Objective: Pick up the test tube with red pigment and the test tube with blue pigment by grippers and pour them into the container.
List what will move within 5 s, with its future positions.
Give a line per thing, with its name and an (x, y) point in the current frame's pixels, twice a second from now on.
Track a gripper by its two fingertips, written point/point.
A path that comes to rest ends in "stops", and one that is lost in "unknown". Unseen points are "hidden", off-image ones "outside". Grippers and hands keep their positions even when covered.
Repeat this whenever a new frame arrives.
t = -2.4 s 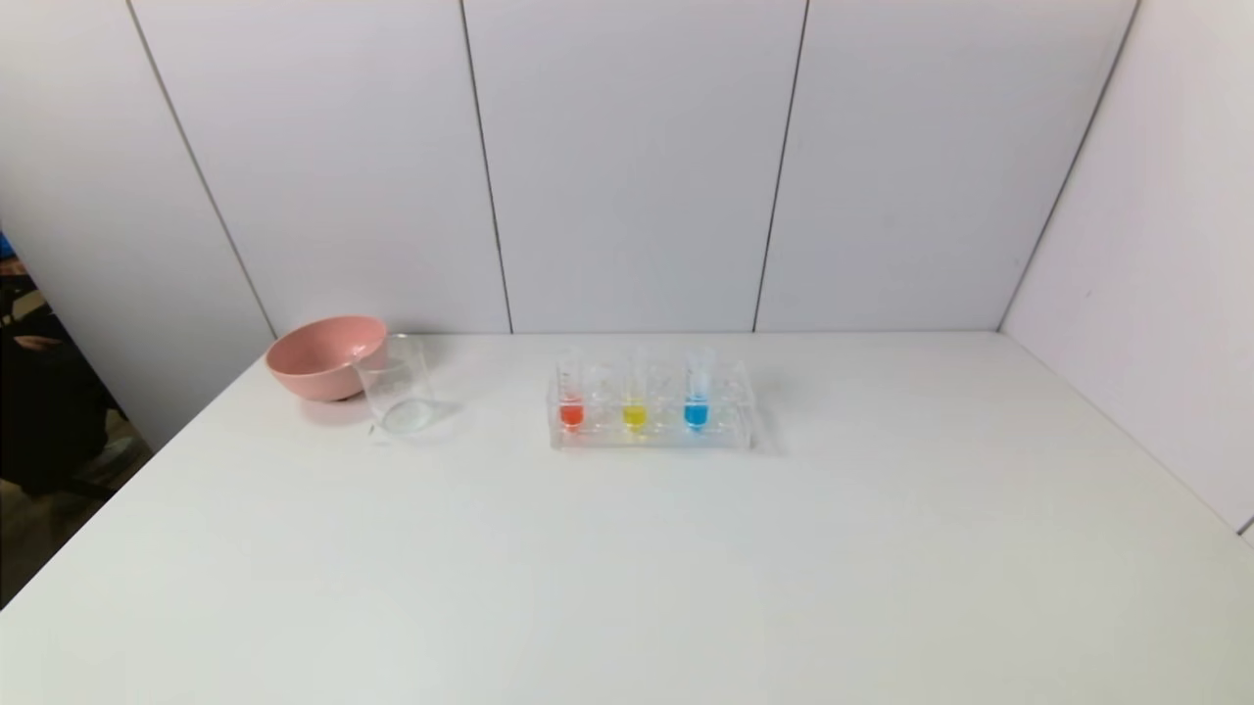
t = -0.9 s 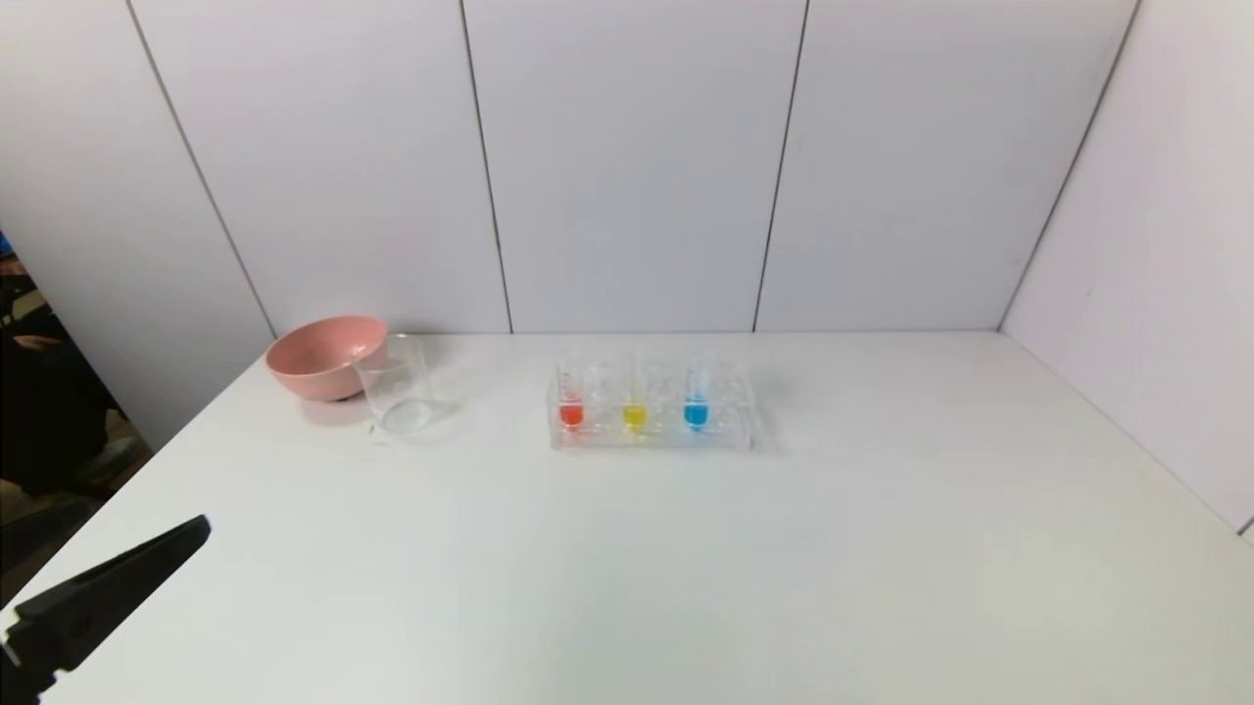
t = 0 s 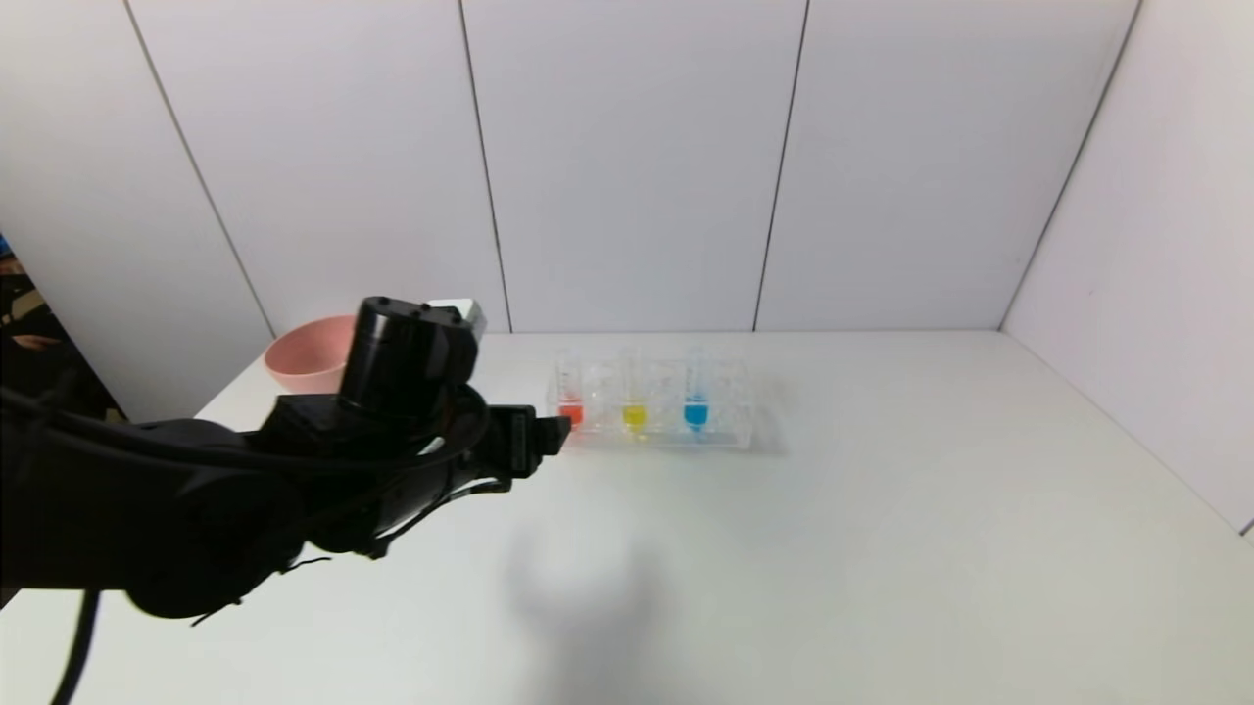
test tube with red pigment: (570, 392) hidden hidden hidden hidden hidden hidden hidden (453, 338) (323, 345) (259, 330)
robot's left gripper: (467, 418)/(562, 418) (517, 379)/(602, 372) (528, 378)/(609, 377) (536, 378)/(601, 376) (560, 376)/(578, 376) (561, 356)/(579, 356) (558, 308)/(577, 308) (550, 304)/(570, 305) (426, 321)/(443, 323) (278, 322)/(289, 326) (251, 313)/(261, 317)

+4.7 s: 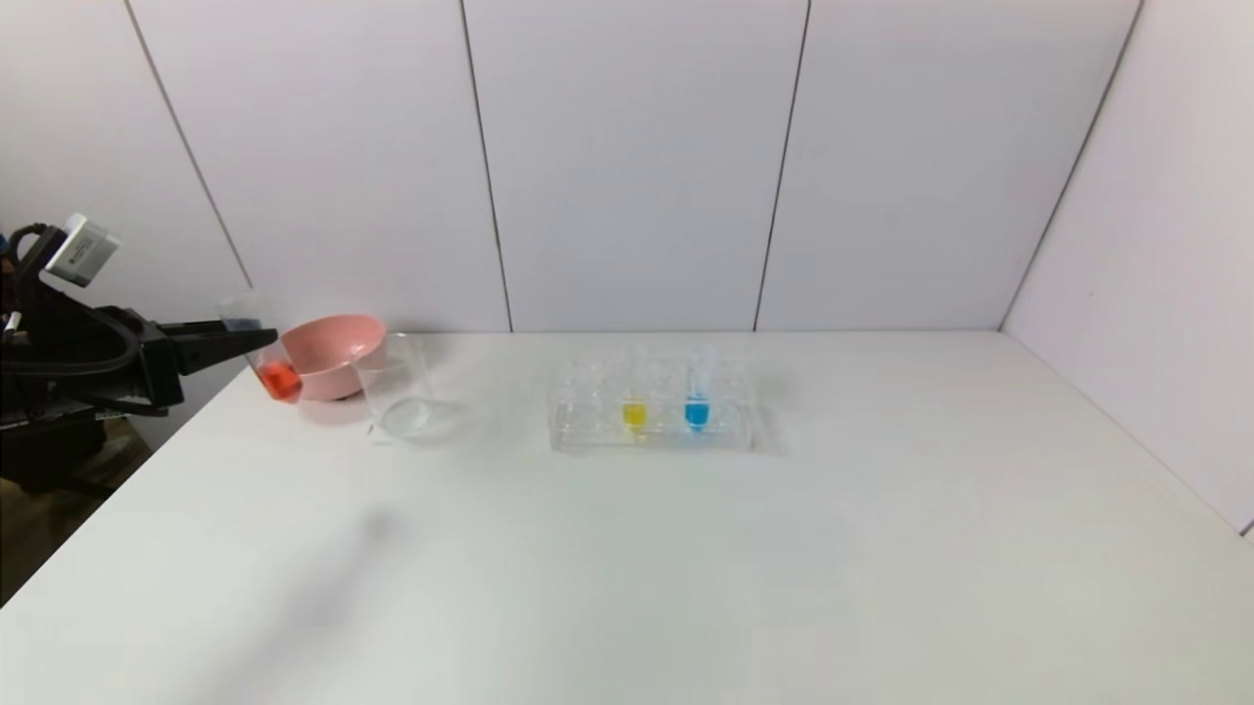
test tube with red pigment: (263, 349) (259, 324) (264, 352) (273, 384) (312, 359) (326, 345) (335, 340) (339, 343) (333, 343) (328, 343) (323, 343)
robot's left gripper: (253, 329)/(263, 334) (251, 290)/(261, 294) (262, 340)/(271, 347) (287, 361)/(293, 372) (320, 339)/(327, 352) (339, 317)/(346, 331) (349, 319)/(356, 334) (354, 324)/(359, 339) (345, 329)/(350, 344) stops

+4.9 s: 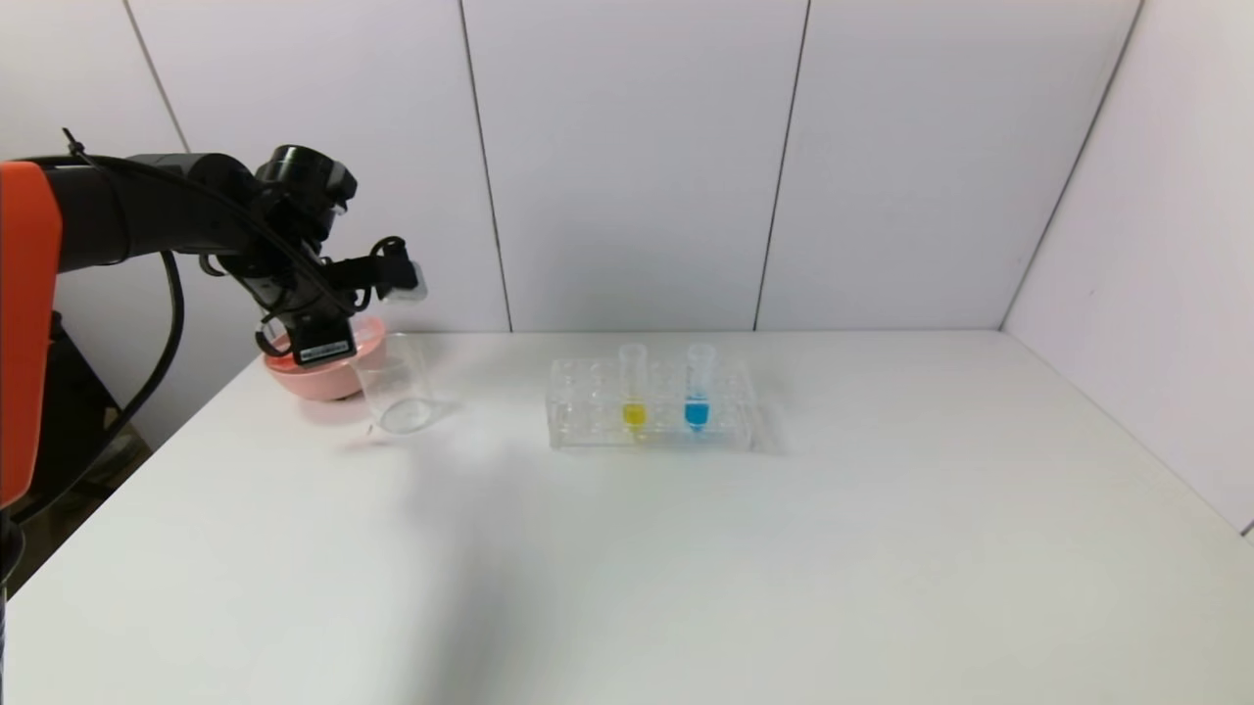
test tube with red pigment: (323, 343) (321, 343) (317, 343) (316, 343) (320, 342) (323, 340) (329, 337) (336, 328) (341, 305) (320, 287) (259, 285)
robot's left gripper: (337, 329)/(341, 345) (332, 327)/(336, 343) (322, 326)/(326, 343) (324, 327)/(326, 345) (324, 328)/(326, 345) (324, 323)/(325, 340) (329, 320)/(330, 338) (342, 319)/(346, 336) (352, 296)/(364, 308) (315, 266)/(334, 269) (235, 268)/(258, 265)

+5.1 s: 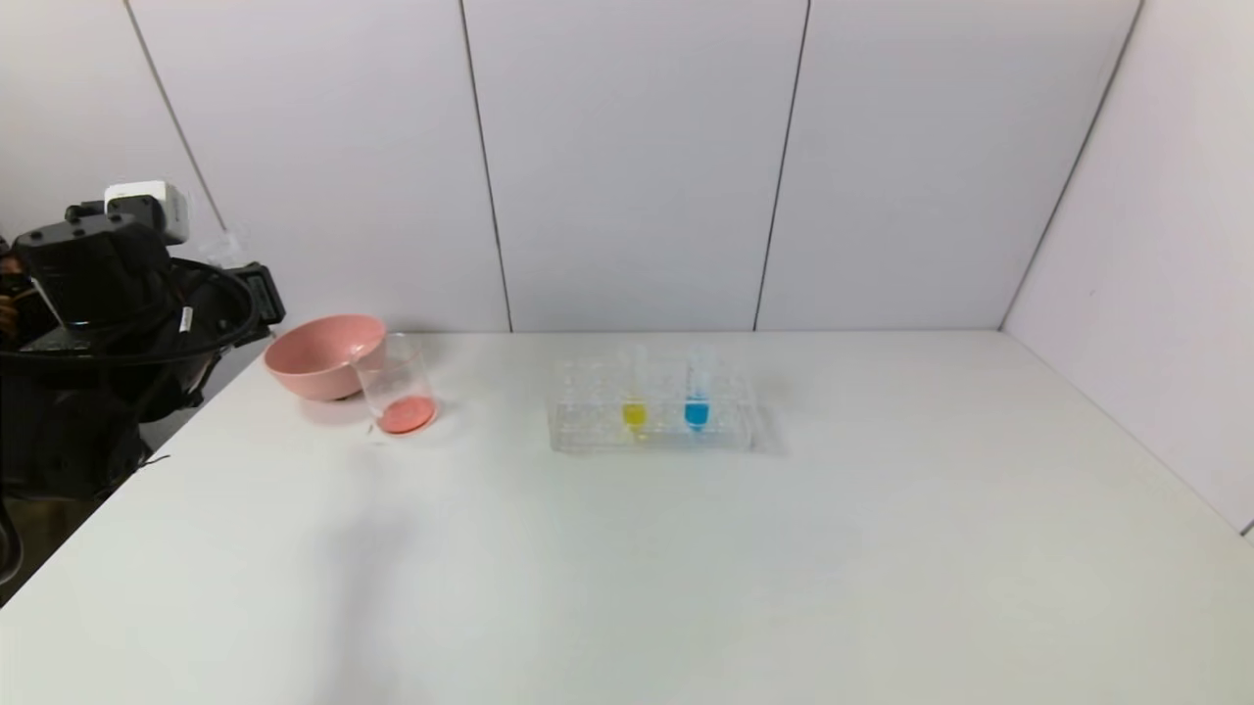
test tube with red pigment: (237, 288) (260, 295) (286, 319) (290, 325) hidden hidden (337, 362) stops
robot's left gripper: (226, 274)/(250, 271) (252, 281)/(273, 277) (277, 302)/(298, 298) (254, 308)/(322, 295) (247, 308)/(338, 292) (316, 365)/(418, 357) (448, 392)/(560, 383) (617, 404)/(724, 400) (668, 425)/(769, 423) (655, 402)/(743, 400) (658, 366)/(740, 365)

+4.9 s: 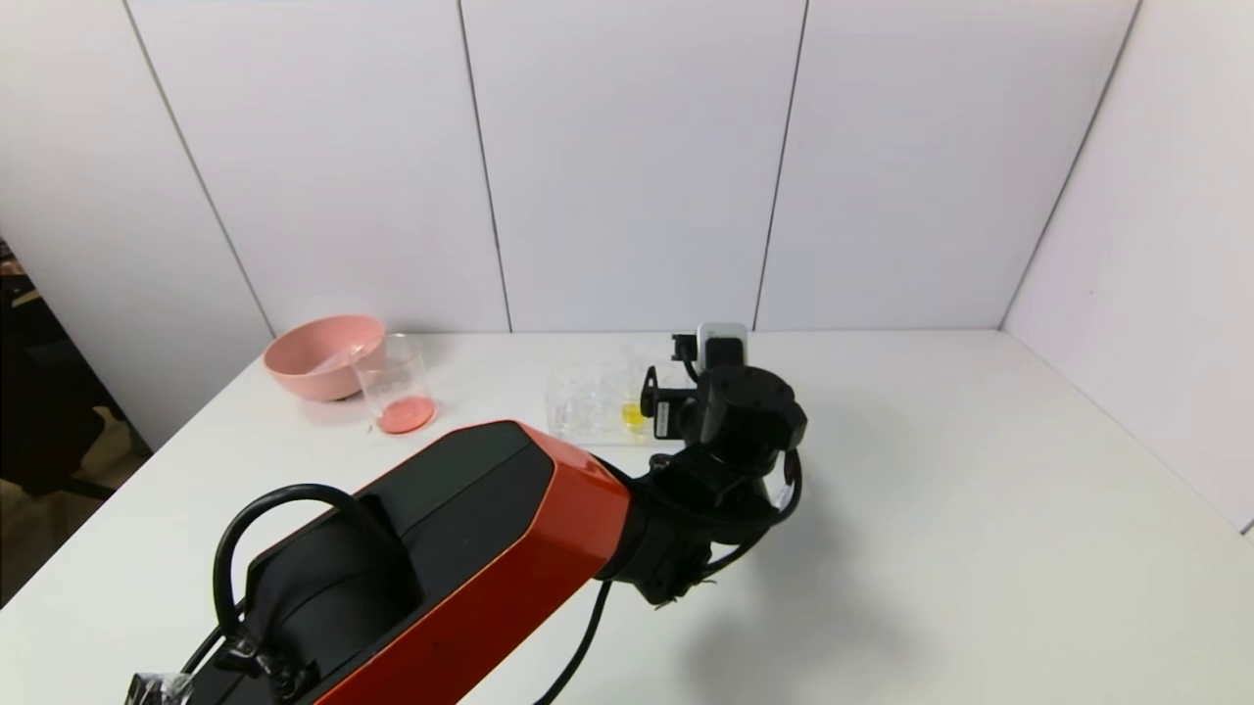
test tube with blue pigment: hidden hidden hidden hidden hidden hidden hidden hidden (558, 351) (338, 346) (227, 368)
robot's left gripper: (659, 372)/(743, 372) (657, 372)/(736, 372) (660, 372)/(730, 372) (687, 372)/(706, 372) (687, 370)/(705, 370) (691, 324)/(710, 323) (691, 305)/(711, 305) (685, 313)/(707, 314) (557, 331)/(577, 337) (333, 324)/(350, 329) (234, 346)/(243, 354)

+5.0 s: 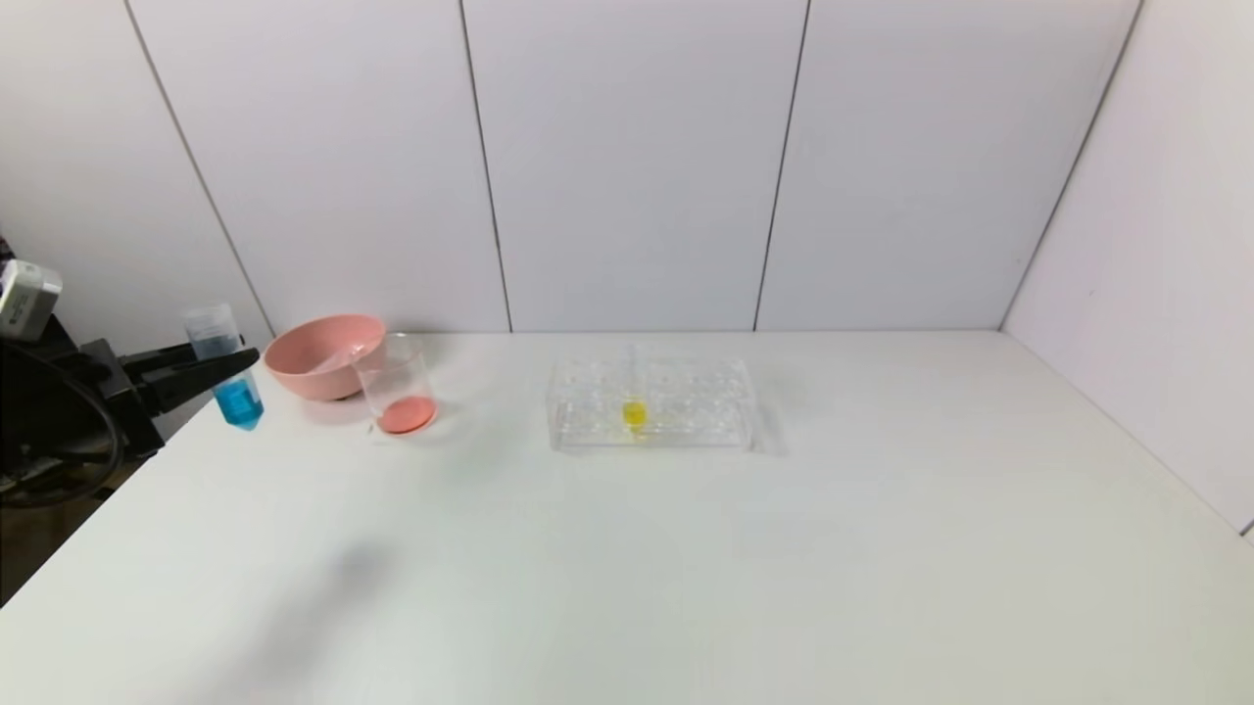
test tube with blue pigment: (227, 368) (255, 340) (283, 311) (302, 302) (301, 325) (302, 336) (310, 341) stops
robot's left gripper: (234, 346)/(243, 354) (255, 340)/(262, 347) (281, 282)/(288, 285) (314, 294)/(323, 298) (311, 302)/(320, 309) (310, 327)/(317, 339) (324, 327)/(331, 341) (334, 328)/(340, 343) (335, 329)/(341, 345) (332, 331)/(338, 347) (325, 335)/(330, 352)

